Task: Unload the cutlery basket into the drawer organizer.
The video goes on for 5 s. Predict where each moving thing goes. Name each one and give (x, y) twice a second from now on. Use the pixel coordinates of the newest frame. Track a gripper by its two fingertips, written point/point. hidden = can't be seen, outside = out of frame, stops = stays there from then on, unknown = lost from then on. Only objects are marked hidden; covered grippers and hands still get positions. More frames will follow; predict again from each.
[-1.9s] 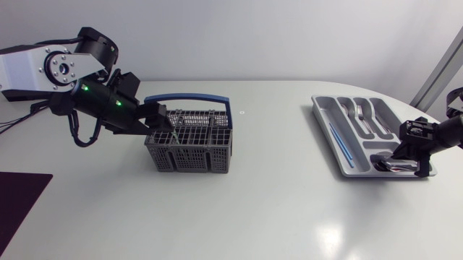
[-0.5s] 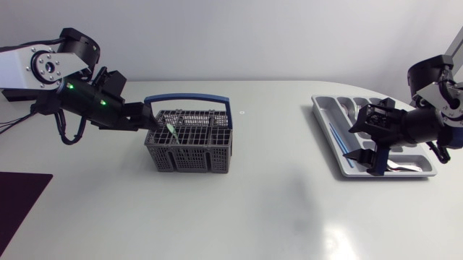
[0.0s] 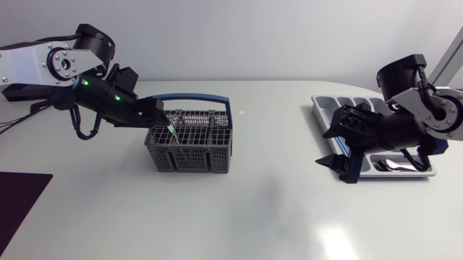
robot's left gripper: (152, 130)/(171, 128) (161, 130)/(176, 128) (163, 126)/(177, 122) (166, 129)/(178, 126) (167, 130)/(179, 127) (170, 132)/(178, 130) (172, 132)/(176, 130) (172, 132)/(175, 131) (169, 131)/(172, 130) (166, 127)/(169, 126) (165, 124)/(168, 123)
robot's right gripper: (315, 165)/(323, 138) (305, 168)/(314, 141) (303, 168)/(313, 140) (302, 170)/(312, 142) stops

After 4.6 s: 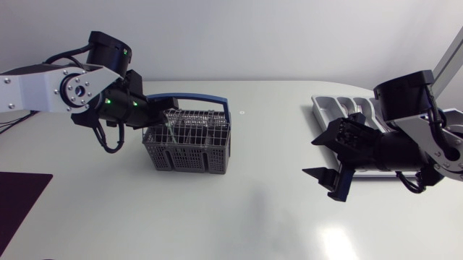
robot's left gripper: (165, 125)/(168, 124) (165, 124)/(169, 123) (161, 129)/(174, 126) (148, 126)/(173, 116) (152, 138)/(174, 129) (155, 131)/(176, 121) (153, 134)/(174, 123) (158, 134)/(176, 124) (160, 133)/(171, 128) (162, 136)/(171, 132) (165, 137)/(172, 134)
robot's right gripper: (302, 174)/(312, 145) (303, 173)/(313, 144) (303, 173)/(314, 144) (303, 173)/(313, 144) (302, 176)/(312, 147) (294, 179)/(303, 149) (241, 157)/(254, 132) (227, 156)/(240, 134) (225, 157)/(238, 134) stops

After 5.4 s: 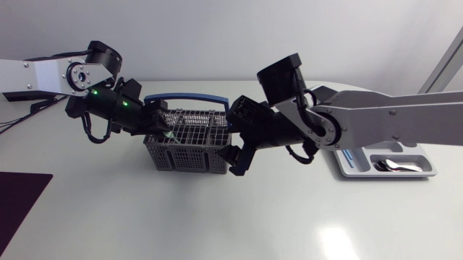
light green plastic spoon: (178, 142) (179, 142) (179, 142) (179, 142) (178, 142) (173, 136) (164, 127) (149, 117) (141, 115) (151, 121) (176, 138)
robot's left gripper: (166, 136)/(171, 134) (169, 134)/(170, 134) (170, 134)/(170, 134) (170, 134)/(170, 134) (169, 134)/(170, 133) (163, 129)/(164, 129) (155, 119)/(155, 119) (138, 104)/(139, 104) (131, 104)/(131, 103) (133, 107)/(134, 106) (165, 126)/(166, 126)
robot's right gripper: (216, 156)/(229, 132) (213, 158)/(225, 134) (200, 153)/(211, 134) (189, 139)/(190, 137) (188, 140)/(188, 140) (187, 140)/(187, 140) (187, 140)/(187, 140) (186, 140)/(186, 140) (186, 149)/(194, 137) (183, 145)/(198, 118) (196, 155)/(211, 126)

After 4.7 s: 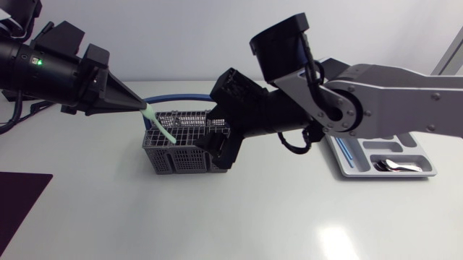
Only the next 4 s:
light green plastic spoon: (158, 125) (185, 145) (195, 154) (196, 155) (200, 156) (223, 147) (270, 143) (332, 143) (395, 143)
robot's left gripper: (145, 113)/(146, 112) (175, 137)/(176, 137) (186, 143)/(187, 143) (187, 144)/(188, 143) (184, 146)/(193, 143) (156, 129)/(181, 111) (137, 124)/(165, 108) (127, 140)/(159, 131) (120, 150)/(154, 144)
robot's right gripper: (192, 146)/(207, 119) (196, 159)/(209, 132) (190, 164)/(197, 146) (190, 162)/(193, 153) (191, 161)/(192, 159) (205, 158)/(206, 156) (277, 132)/(278, 131) (360, 127)/(361, 126) (388, 146)/(389, 144)

